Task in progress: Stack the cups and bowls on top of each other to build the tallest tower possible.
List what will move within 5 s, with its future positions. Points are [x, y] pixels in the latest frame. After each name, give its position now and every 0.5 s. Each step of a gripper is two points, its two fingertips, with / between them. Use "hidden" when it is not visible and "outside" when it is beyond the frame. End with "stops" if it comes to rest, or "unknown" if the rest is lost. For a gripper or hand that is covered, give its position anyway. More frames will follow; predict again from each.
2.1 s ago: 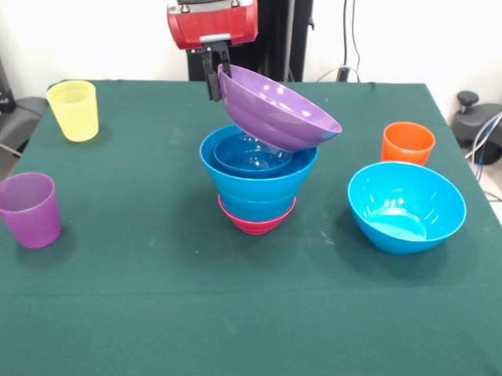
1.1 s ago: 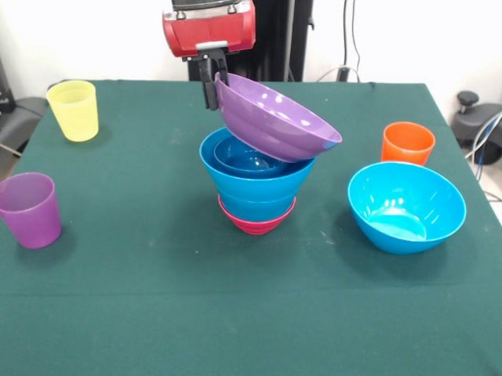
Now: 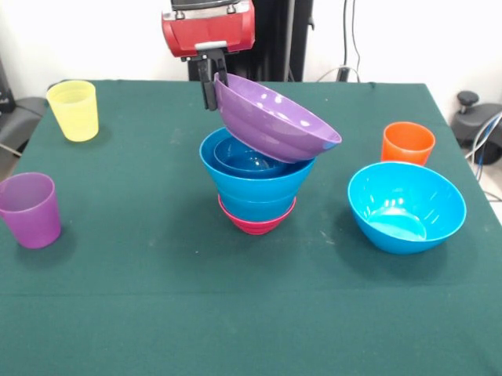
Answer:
shallow purple bowl: [276, 119] [269, 129] [265, 129] stops
robot gripper: [212, 110]/[227, 107] [200, 111]/[237, 107] [196, 111]/[240, 107] [191, 110]/[237, 105] [146, 75]/[194, 73] [90, 58]/[139, 58] [74, 79]/[121, 79] [76, 98]/[120, 98] [54, 100]/[95, 100] [35, 116]/[79, 117] [38, 144]/[83, 142]

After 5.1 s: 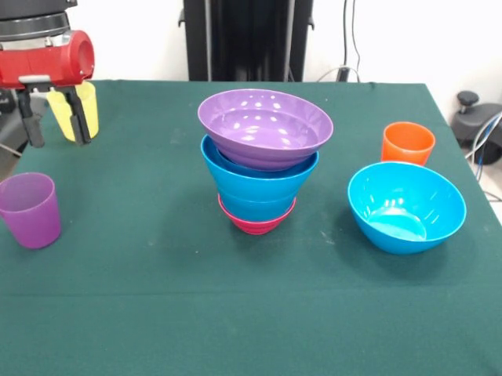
robot gripper: [38, 146]/[84, 144] [31, 149]/[78, 146] [13, 147]/[62, 144] [16, 168]/[68, 164] [42, 187]/[93, 183] [42, 187]/[91, 183] [38, 187]/[88, 183] [40, 194]/[90, 189] [41, 210]/[89, 203] [37, 217]/[85, 209] [18, 197]/[61, 190]

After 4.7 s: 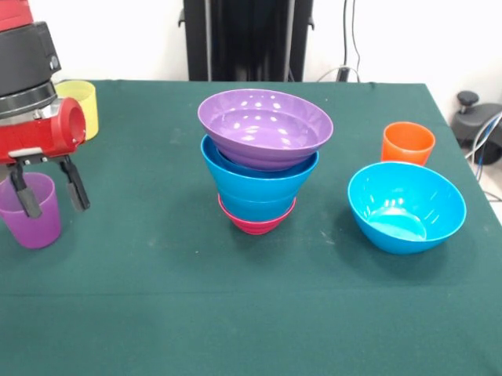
robot gripper: [35, 217]/[83, 209] [6, 184]/[46, 178] [0, 164]/[28, 160] [0, 161]/[36, 157] [0, 163]/[45, 159] [6, 172]/[53, 167] [15, 186]/[60, 181] [26, 197]/[70, 192] [39, 202]/[82, 197] [46, 204]/[89, 200] [46, 204]/[89, 200]

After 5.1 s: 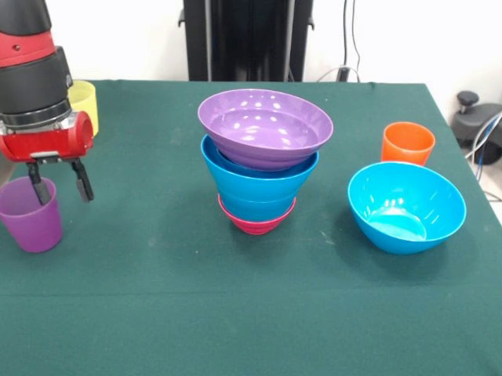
purple cup: [31, 214] [31, 214] [31, 214] [31, 206] [34, 199] [21, 202] [29, 168] [46, 104] [81, 82] [115, 71] [133, 58]
robot gripper: [45, 204]/[89, 201] [30, 199]/[72, 195] [30, 198]/[71, 195] [43, 203]/[85, 201] [48, 205]/[73, 202] [41, 203]/[55, 201] [49, 168]/[63, 167] [65, 104]/[80, 103] [100, 83]/[115, 83] [133, 73]/[147, 72] [150, 60]/[164, 60]

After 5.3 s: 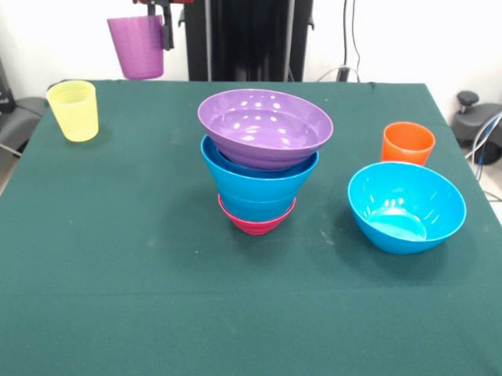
purple cup: [137, 47] [165, 37] [188, 37] [202, 47] [227, 61] [225, 61] [225, 58] [229, 43] [217, 5] [230, 4] [246, 19]
robot gripper: [154, 50]/[169, 49] [182, 41]/[196, 40] [204, 41]/[218, 41] [217, 51]/[231, 52] [241, 63]/[253, 64] [238, 64]/[251, 65] [239, 62]/[251, 63] [243, 47]/[256, 48] [231, 9]/[245, 10] outside [264, 22]/[280, 24]

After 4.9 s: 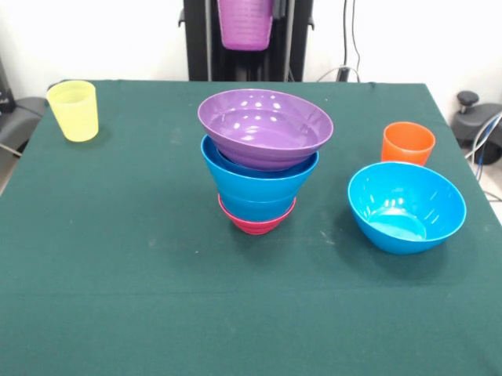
purple cup: [246, 14] [250, 38] [242, 75] [240, 91] [237, 90] [233, 89] [272, 114] stops
robot gripper: [264, 16]/[279, 18] [267, 45]/[282, 46] [259, 79]/[273, 81] [256, 94]/[270, 96] [253, 94]/[267, 95] [244, 85]/[268, 88] [230, 81]/[270, 85] [206, 56]/[249, 62] [196, 2]/[238, 7] outside [101, 14]/[137, 21]

